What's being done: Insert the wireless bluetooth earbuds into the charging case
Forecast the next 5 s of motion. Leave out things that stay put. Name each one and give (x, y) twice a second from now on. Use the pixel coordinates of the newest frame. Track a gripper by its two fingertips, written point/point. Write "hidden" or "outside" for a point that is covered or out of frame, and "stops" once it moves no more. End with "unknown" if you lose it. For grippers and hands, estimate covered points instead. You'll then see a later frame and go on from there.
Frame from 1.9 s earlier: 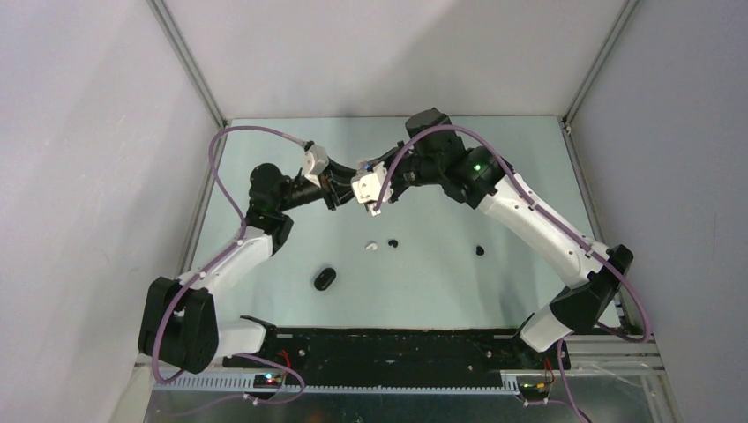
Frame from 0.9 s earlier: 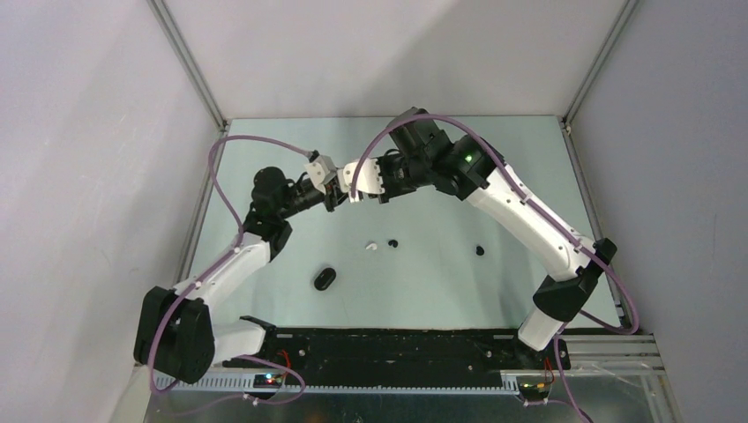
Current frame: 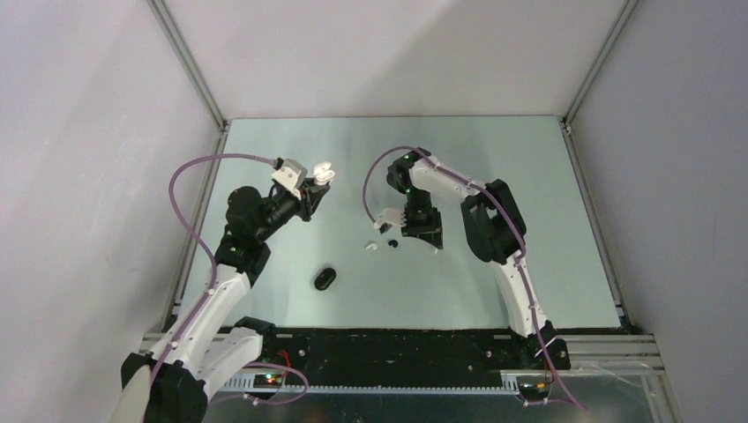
white charging case: (324, 174) (323, 177) (325, 172) (326, 167) (326, 170) (326, 171) (326, 171) (344, 164) (364, 152) (374, 149) (376, 150)
robot's left gripper: (323, 180)/(328, 184) (322, 185)/(327, 188) (325, 177)/(330, 181) (325, 175)/(330, 179) (324, 178)/(329, 182) (324, 179)/(329, 183) (324, 179)/(329, 183) (340, 175)/(345, 179) (370, 158)/(374, 162) (375, 156)/(379, 160) (379, 159)/(383, 164)
robot's right gripper: (440, 247)/(440, 245) (441, 244)/(441, 243) (437, 238)/(440, 230) (436, 241)/(442, 235) (433, 240)/(438, 235) (434, 239)/(438, 236) (434, 240)/(436, 238) (433, 176)/(435, 173) (398, 150)/(399, 146) (386, 148)/(388, 144) (381, 147)/(383, 143)

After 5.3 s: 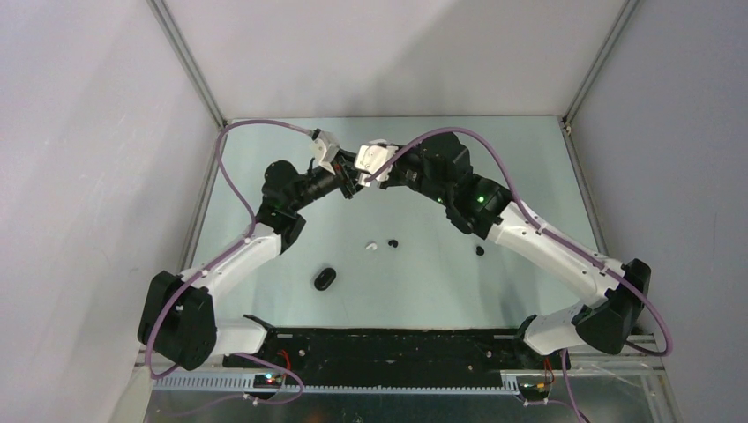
white charging case: (376, 150) (376, 148) (376, 147) (375, 148) (356, 145) (316, 154) (298, 160) (294, 166) stops
white earbud: hidden hidden hidden hidden (358, 149) (319, 158) (300, 164) (296, 169) stops
robot's left gripper: (379, 160)/(383, 165) (380, 160)/(383, 165) (380, 159)/(383, 163) (380, 159)/(383, 164) (359, 154)/(363, 158) (319, 163)/(324, 166) (301, 168)/(306, 170) (297, 174)/(303, 176) stops
robot's right gripper: (376, 150)/(377, 146) (373, 150)/(375, 146) (371, 153)/(373, 147) (375, 167)/(378, 146) (406, 166)/(414, 146) (389, 216)/(392, 209) (381, 251)/(382, 239) (380, 257)/(373, 245) (375, 248)/(370, 240) stops

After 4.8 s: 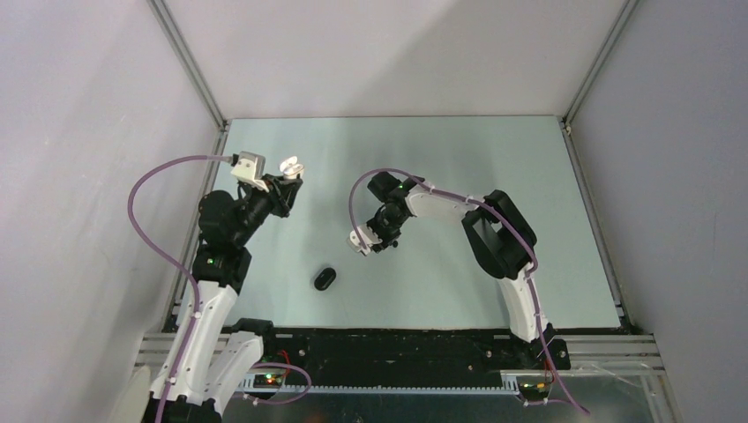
white charging case: (291, 168) (291, 168) (291, 168) (292, 163) (293, 157) (293, 151) (297, 143) (300, 139) (302, 140) stops
white earbud: (293, 172) (293, 172) (293, 172) (294, 167) (295, 161) (296, 155) (300, 146) (302, 143) (304, 144) stops
robot's left gripper: (294, 177)/(300, 179) (294, 177)/(300, 179) (294, 177)/(300, 179) (296, 174)/(302, 175) (298, 170)/(304, 172) (296, 160)/(301, 163) (300, 151)/(306, 154) (303, 150)/(309, 152) stops
robot's right gripper: (376, 248)/(371, 242) (375, 251)/(370, 245) (374, 251)/(371, 247) (410, 256)/(410, 252) (444, 270)/(446, 268) (437, 256)/(442, 251) (447, 245)/(450, 237) (442, 261)/(440, 253) (442, 262)/(440, 256) (446, 265)/(442, 258) (446, 269)/(442, 261)

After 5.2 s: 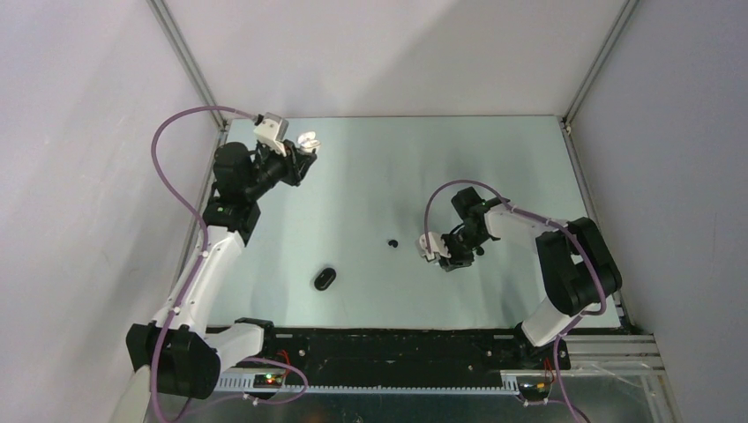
white charging case: (309, 143) (320, 152) (351, 175) (383, 198) (389, 198) (378, 183) (362, 177) (361, 181) stops
white earbud: (310, 146) (321, 155) (352, 179) (376, 197) hidden hidden hidden hidden hidden hidden hidden
white earbud: hidden (435, 228) (429, 223) (417, 216) (407, 206) hidden hidden (439, 251) stops
robot's left gripper: (310, 152)/(315, 154) (313, 153)/(318, 156) (349, 187)/(352, 192) (381, 200)/(383, 207) (398, 196)/(399, 201) (373, 188)/(375, 190) (361, 181)/(364, 183) (362, 187)/(364, 190) stops
robot's right gripper: (446, 270)/(442, 262) (446, 261)/(445, 258) (429, 233)/(431, 231) (419, 212)/(420, 214) (410, 202)/(411, 205) (442, 248)/(444, 247) (437, 253)/(444, 247) (414, 204)/(422, 187) (373, 189)/(380, 170) (369, 192)/(371, 172) (364, 180)/(368, 165)

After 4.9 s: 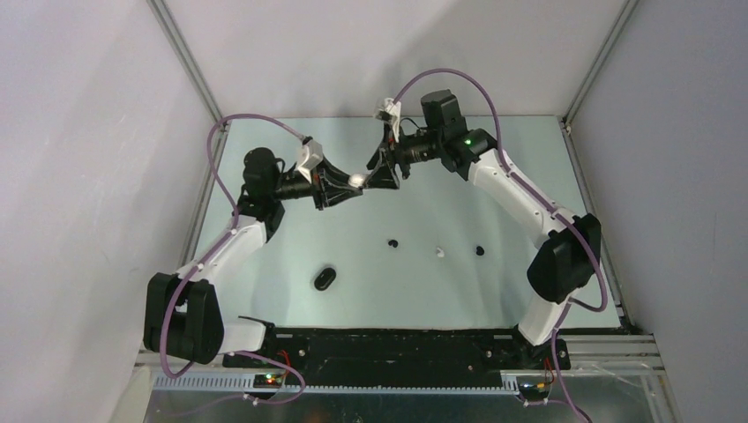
robot's right gripper: (364, 184)/(367, 168) (364, 167)/(370, 154) (376, 158)/(382, 144) (438, 236)/(438, 227) (449, 260)/(446, 251) (443, 258)/(439, 250) (442, 258)/(439, 250) (441, 255)/(440, 252) (439, 252)/(439, 250) stops

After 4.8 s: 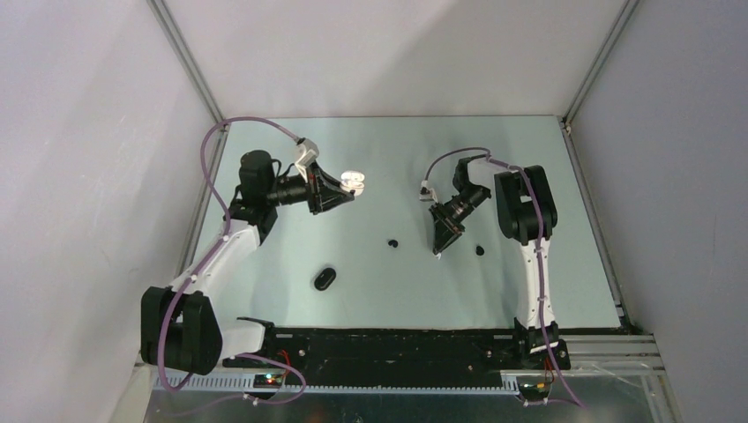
white earbud: (439, 255) (441, 252) (439, 258) (439, 258) hidden hidden (441, 249) (441, 251) (440, 253) (438, 250) (443, 237)
robot's right gripper: (434, 253)/(435, 253) (435, 251)/(438, 251) (439, 239)/(443, 238) (438, 257)/(438, 255) (438, 265)/(438, 263) (437, 258)/(438, 255) (438, 243)/(439, 241) (438, 248)/(441, 243) (437, 250)/(438, 248) (435, 250)/(437, 246) (449, 219)/(453, 215)

